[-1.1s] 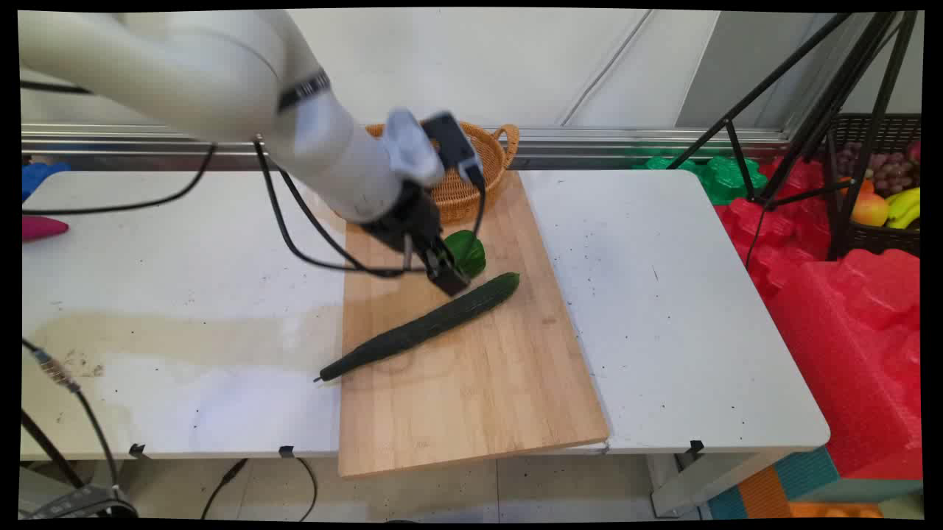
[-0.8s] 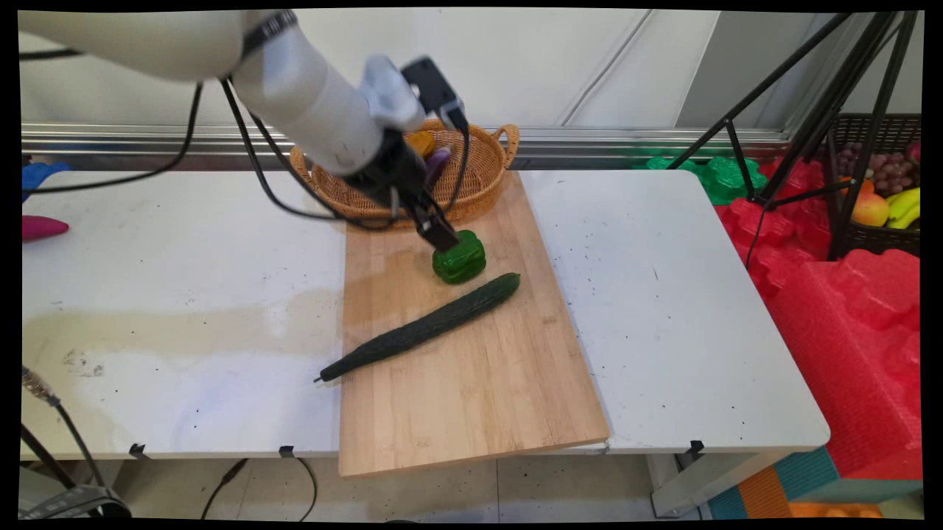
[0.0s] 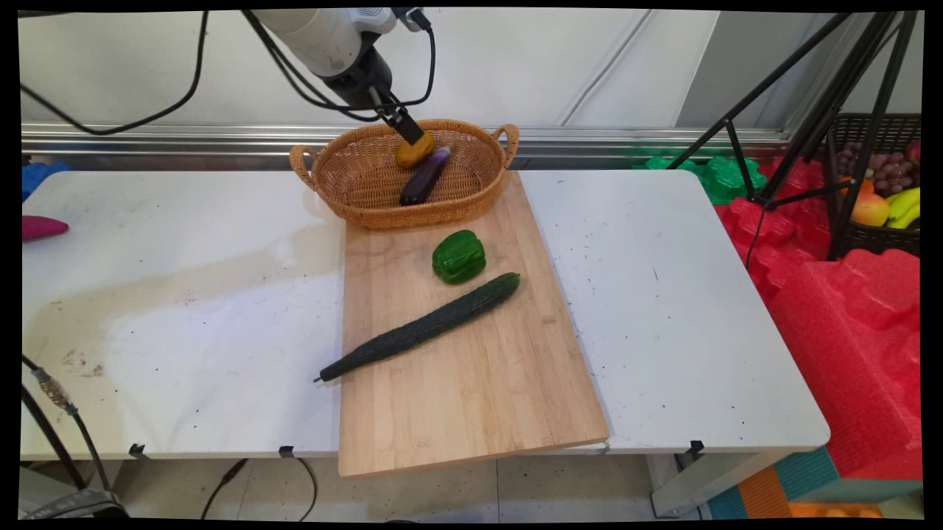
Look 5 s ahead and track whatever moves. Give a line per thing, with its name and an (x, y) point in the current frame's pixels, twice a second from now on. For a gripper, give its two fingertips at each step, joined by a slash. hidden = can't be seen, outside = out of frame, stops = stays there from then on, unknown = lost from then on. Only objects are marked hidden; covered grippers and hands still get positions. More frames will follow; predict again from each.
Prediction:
yellow-brown potato: (415, 149) (415, 149) (415, 149) (414, 145) (413, 142) (413, 139) (419, 154) (428, 183) (444, 264) (456, 303) (466, 336)
black robot gripper: (417, 141)/(414, 135) (415, 139)/(411, 133) (424, 149)/(415, 141) (426, 146)/(413, 138) (427, 143)/(411, 135) (429, 141)/(410, 133) (433, 158)/(418, 148) (438, 190)/(427, 175) (448, 280)/(442, 257) (458, 321)/(453, 296) (468, 355)/(463, 329)

